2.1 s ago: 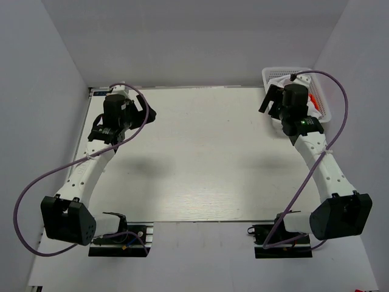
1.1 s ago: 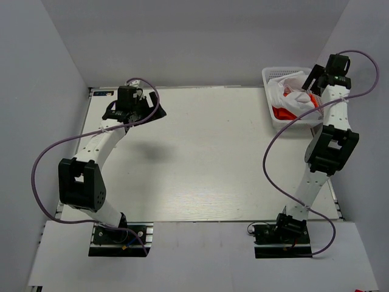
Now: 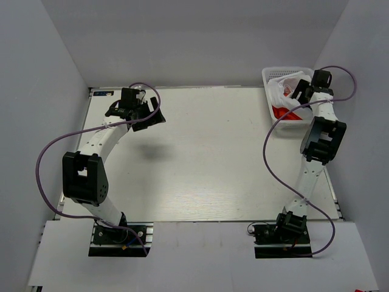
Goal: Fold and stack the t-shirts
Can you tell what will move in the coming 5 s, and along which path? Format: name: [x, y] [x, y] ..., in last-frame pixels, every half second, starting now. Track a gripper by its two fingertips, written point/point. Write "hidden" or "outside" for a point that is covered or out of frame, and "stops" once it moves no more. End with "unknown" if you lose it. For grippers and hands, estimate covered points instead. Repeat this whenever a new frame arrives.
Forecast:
white t-shirt: [293, 95] [292, 95] [288, 92] [291, 75] [296, 65] [291, 62] [269, 67] [211, 135] [202, 161] [198, 172] [198, 172]
orange t-shirt: [294, 105] [293, 105] [289, 104] [293, 93] [300, 76] [299, 52] [260, 38] [194, 100] [194, 128] [194, 139] [194, 139]
robot's left gripper: [148, 126]/[165, 120] [145, 126]/[162, 121] [143, 123]/[161, 117] [143, 121]/[161, 116] [145, 120]/[162, 115] [147, 120]/[164, 115] [141, 120]/[159, 115] [131, 129]/[149, 120] [131, 144]/[148, 134] [133, 147]/[149, 137] [135, 143]/[152, 134]
robot's right gripper: [294, 101]/[310, 107] [293, 107]/[295, 108] [292, 96]/[293, 97] [303, 64]/[304, 64] [315, 41]/[316, 41] [317, 20]/[318, 20] [281, 9]/[281, 9] [206, 74]/[206, 73] [189, 136]/[191, 135] [188, 138]/[203, 129] [194, 131]/[212, 126]

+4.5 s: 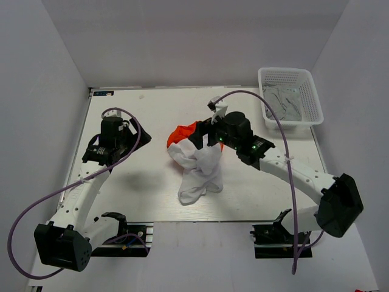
orange t-shirt: [194, 139] [194, 139] [194, 139] [197, 129] [200, 115] [241, 95] [298, 75] [311, 79] [295, 96] [288, 103] [288, 103]
robot's left gripper: [133, 147]/[150, 137] [135, 143]/[152, 134] [137, 144]/[153, 135] [137, 143]/[153, 134] [137, 140]/[153, 131] [138, 139]/[154, 130] [139, 138]/[156, 129] [143, 138]/[159, 129] [144, 138]/[160, 130] [144, 139]/[160, 131] [161, 153]/[176, 146]
robot's right gripper: [189, 136]/[204, 128] [194, 130]/[212, 125] [186, 132]/[202, 128] [196, 128]/[196, 128] [204, 82]/[204, 82] [260, 24]/[260, 24] outside [312, 38]/[312, 38] [301, 96]/[301, 96] [295, 101]/[311, 109] [258, 92]/[275, 95]

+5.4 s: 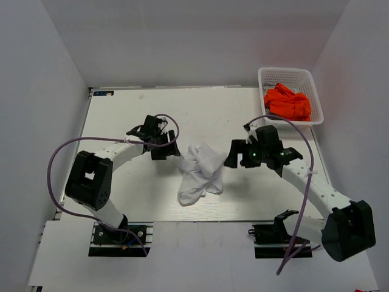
white t-shirt: [200, 172] [200, 172] [201, 172] [209, 173] [211, 173] [218, 157] [216, 124] [221, 132] [217, 149] stops
robot's left gripper: [167, 158]/[180, 155] [179, 160]/[179, 160] [179, 148]/[179, 148] [170, 152]/[187, 151] [184, 164]/[189, 165] [181, 133]/[181, 133] [149, 92]/[149, 92] [107, 87]/[107, 87] [140, 135]/[158, 132] [133, 135]/[151, 128] [144, 143]/[153, 139]
robot's right gripper: [224, 164]/[239, 163] [216, 197]/[232, 193] [221, 183]/[221, 183] [233, 172]/[233, 172] [236, 173]/[236, 173] [247, 151]/[247, 151] [279, 104]/[279, 104] [290, 85]/[290, 85] [230, 110]/[247, 110] [229, 149]/[247, 149] [216, 191]/[232, 183]

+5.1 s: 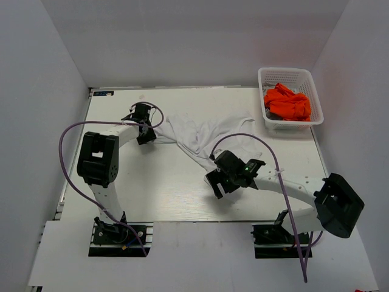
white t-shirt: [217, 149] [211, 143] [201, 132] [203, 127] [201, 138] [202, 152] [199, 147] [202, 144] [211, 134] stops
robot's left gripper: [146, 142]/[152, 140] [149, 142]/[149, 142] [132, 111]/[132, 111] [80, 103]/[80, 103] [103, 102]/[103, 102] [119, 147]/[135, 137] [126, 141]/[142, 131] [138, 150]/[153, 141] [140, 156]/[156, 148] [128, 154]/[142, 143] [135, 147]/[135, 147]
robot's right gripper: [216, 194]/[231, 184] [223, 190]/[223, 190] [242, 115]/[242, 115] [302, 68]/[302, 68] [283, 64]/[283, 64] [224, 98]/[240, 94] [212, 145]/[229, 143] [211, 154]/[227, 155] [224, 134]/[240, 135] [221, 155]/[238, 153] [221, 177]/[237, 172]

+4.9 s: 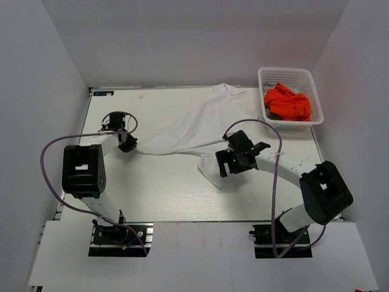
white t-shirt: [210, 134] [210, 134] [210, 134] [195, 124] [191, 103] [191, 124] [190, 155] [191, 170] [190, 163] [190, 149] [189, 137]
robot's left gripper: [133, 147]/[135, 146] [135, 147]/[135, 147] [136, 147]/[136, 147] [125, 116]/[125, 116] [93, 80]/[93, 80] [53, 91]/[53, 91] [111, 93]/[111, 93] [121, 128]/[135, 116] [134, 135]/[149, 126] [139, 134]/[154, 125] [137, 114]/[150, 106]
robot's right gripper: [221, 175]/[238, 170] [214, 186]/[229, 178] [220, 181]/[220, 181] [236, 124]/[236, 124] [282, 64]/[282, 64] [337, 57]/[337, 57] [247, 69]/[247, 69] [221, 111]/[237, 106] [222, 136]/[239, 136] [224, 143]/[241, 143] [218, 117]/[234, 117]

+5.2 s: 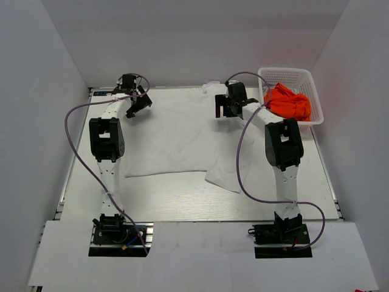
white t-shirt: [189, 134] [189, 134] [189, 134] [189, 134] [189, 134] [189, 134] [189, 131] [190, 126] [190, 121] stops
robot's left gripper: [135, 115]/[149, 106] [119, 152]/[134, 139] [120, 180]/[132, 165] [126, 177]/[131, 171] [129, 172]/[129, 172] [129, 173]/[129, 173] [130, 163]/[130, 163] [130, 145]/[130, 145] [131, 134]/[131, 134] [125, 133]/[136, 119] [134, 135]/[144, 122]
robot's right gripper: [217, 114]/[233, 113] [224, 125]/[241, 125] [228, 143]/[244, 143] [234, 156]/[251, 157] [227, 190]/[244, 188] [232, 189]/[234, 189] [232, 165]/[232, 165] [235, 132]/[235, 132] [230, 115]/[230, 115] [226, 108]/[242, 110] [223, 128]/[239, 130]

